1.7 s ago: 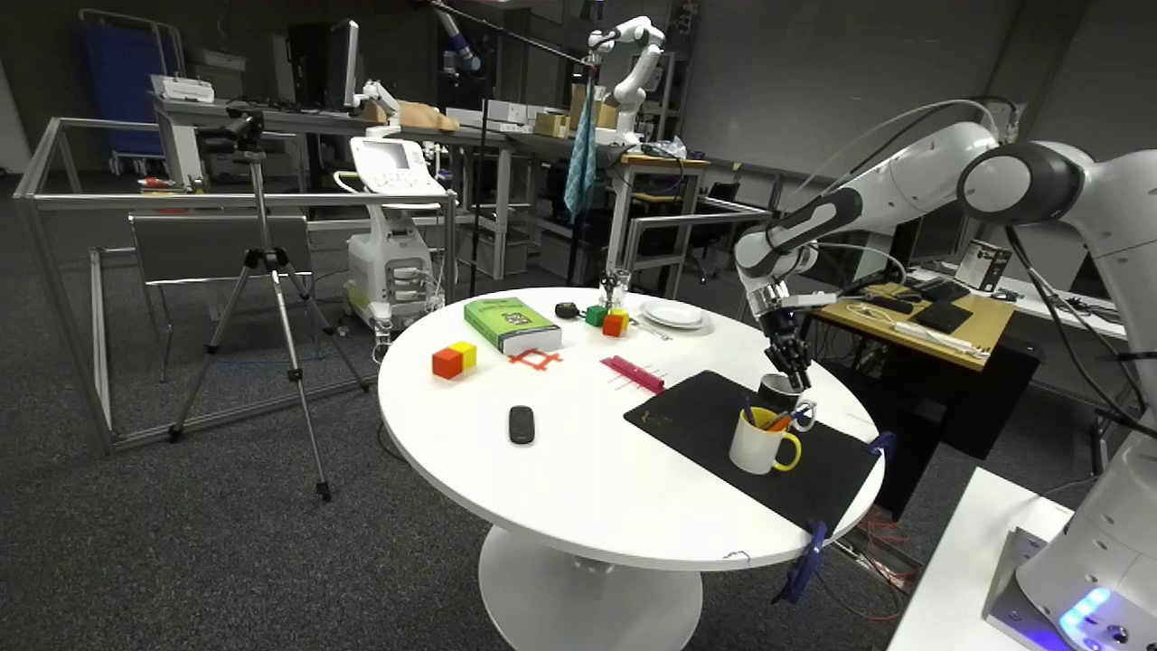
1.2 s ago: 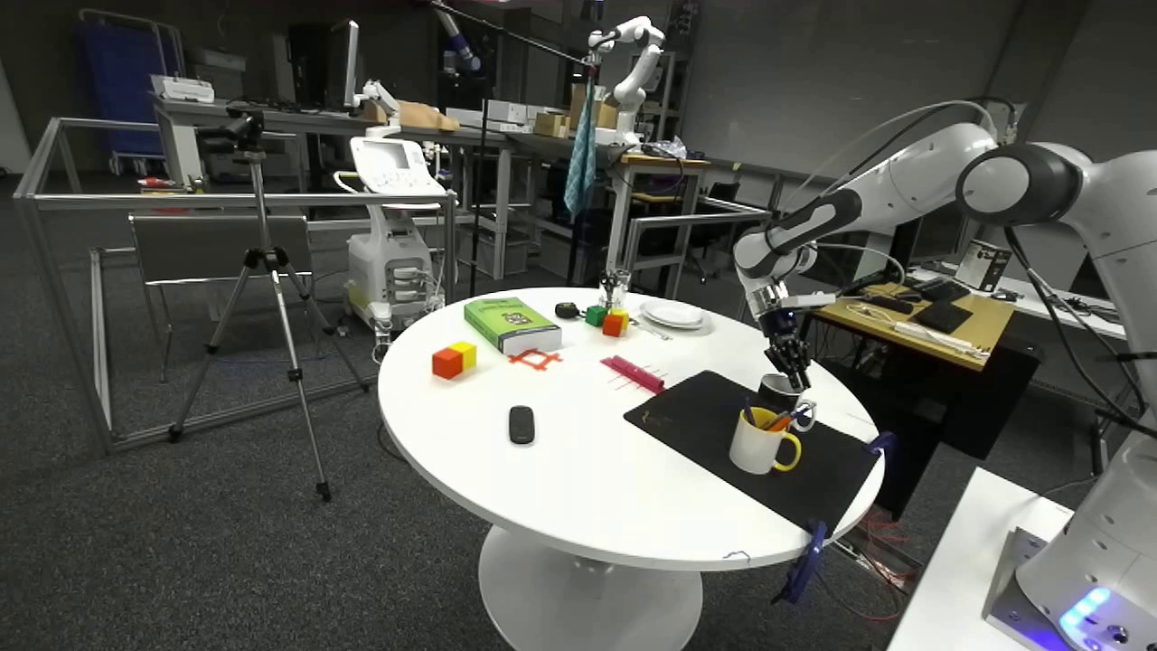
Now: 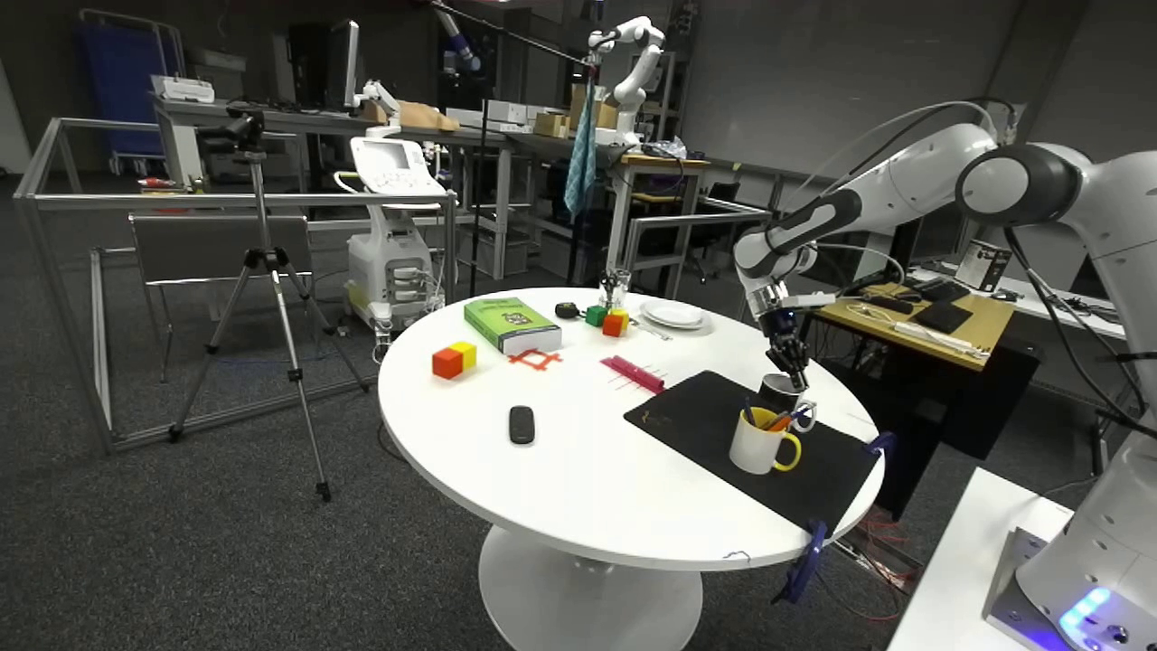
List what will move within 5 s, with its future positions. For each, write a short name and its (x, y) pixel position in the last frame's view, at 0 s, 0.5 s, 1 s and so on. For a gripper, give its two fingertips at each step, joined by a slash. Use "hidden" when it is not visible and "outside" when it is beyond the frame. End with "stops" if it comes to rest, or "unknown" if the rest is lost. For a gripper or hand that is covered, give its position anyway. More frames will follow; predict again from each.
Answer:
black pen: (785, 403) (786, 396) (785, 380) (790, 360) (810, 332) (802, 335) (792, 353) (792, 359) (794, 374) (798, 386) (797, 395)
gripper: (805, 389)/(802, 390) (808, 381)/(806, 382) (801, 369)/(799, 369) (810, 343)/(808, 342) (840, 305)/(838, 304) (825, 310)/(823, 309) (816, 325)/(814, 324) (815, 330)/(814, 329) (813, 348)/(811, 347) (814, 361)/(813, 361) (812, 371)/(811, 371)

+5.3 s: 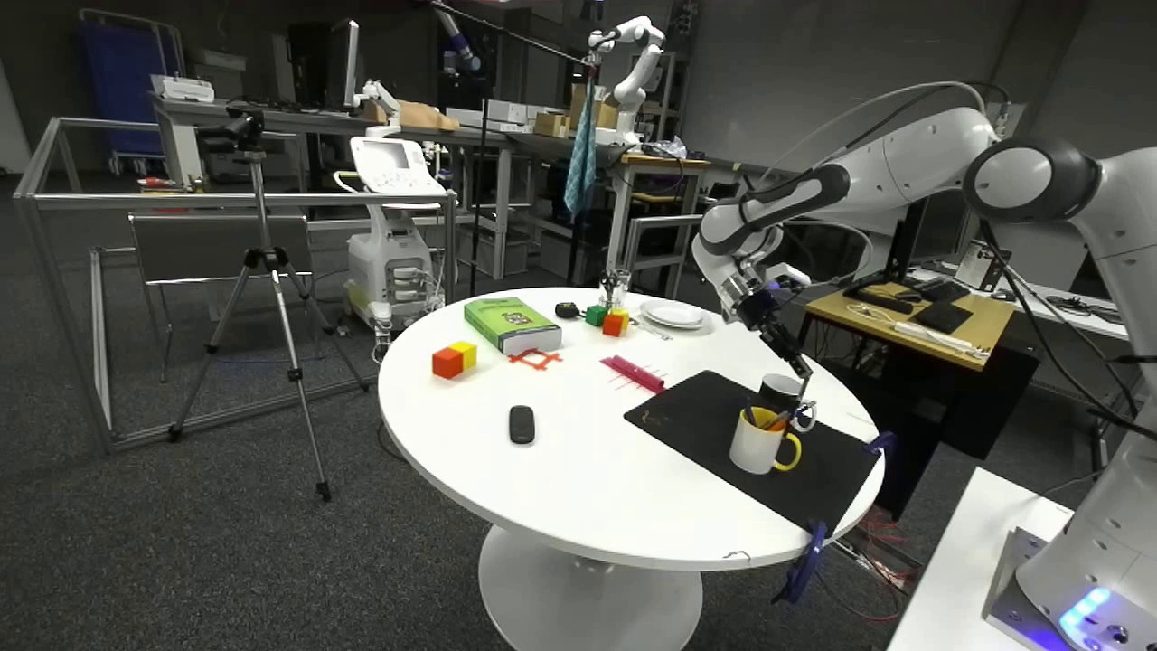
black pen: (795, 400) (791, 399) (788, 385) (785, 383) (782, 392) (778, 404) (773, 417) (768, 427) stops
gripper: (809, 377)/(808, 377) (802, 378)/(800, 378) (796, 358)/(794, 358) (795, 355)/(793, 355) (792, 365)/(790, 366) (785, 378)/(783, 379) (782, 393)/(781, 394) (781, 404)/(780, 405) (778, 398)/(768, 404) (756, 364)/(735, 372) (750, 317)/(728, 323)

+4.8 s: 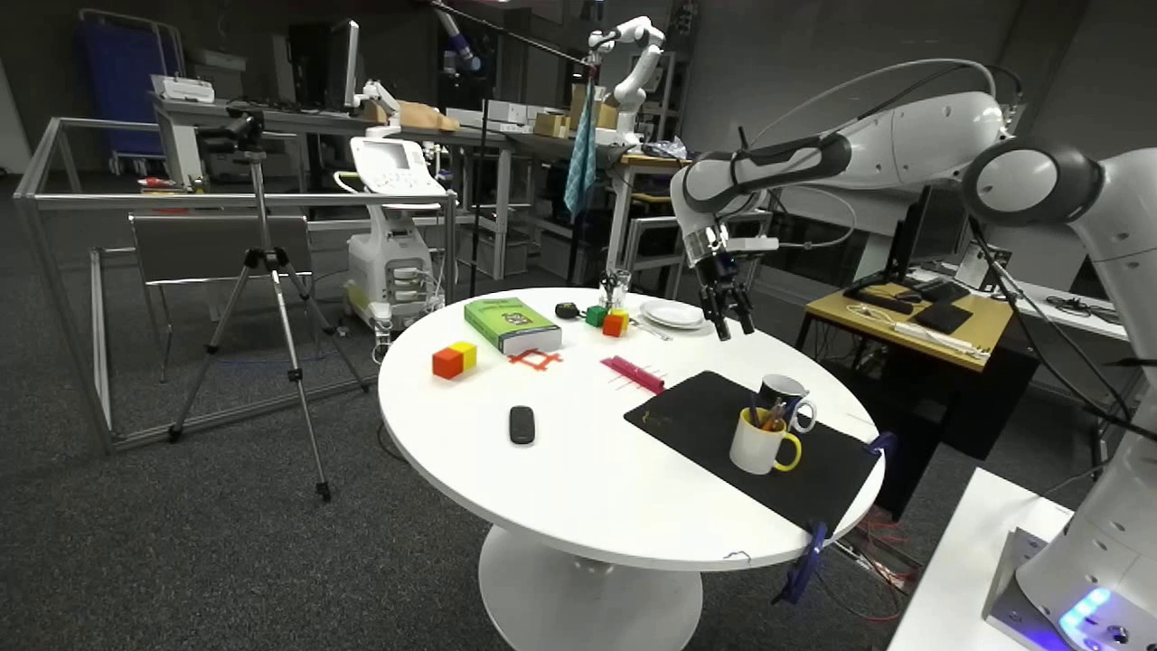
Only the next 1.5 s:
gripper: (749, 334)/(728, 341) (755, 294)/(732, 299) (781, 272)/(759, 275) (783, 276)/(761, 279)

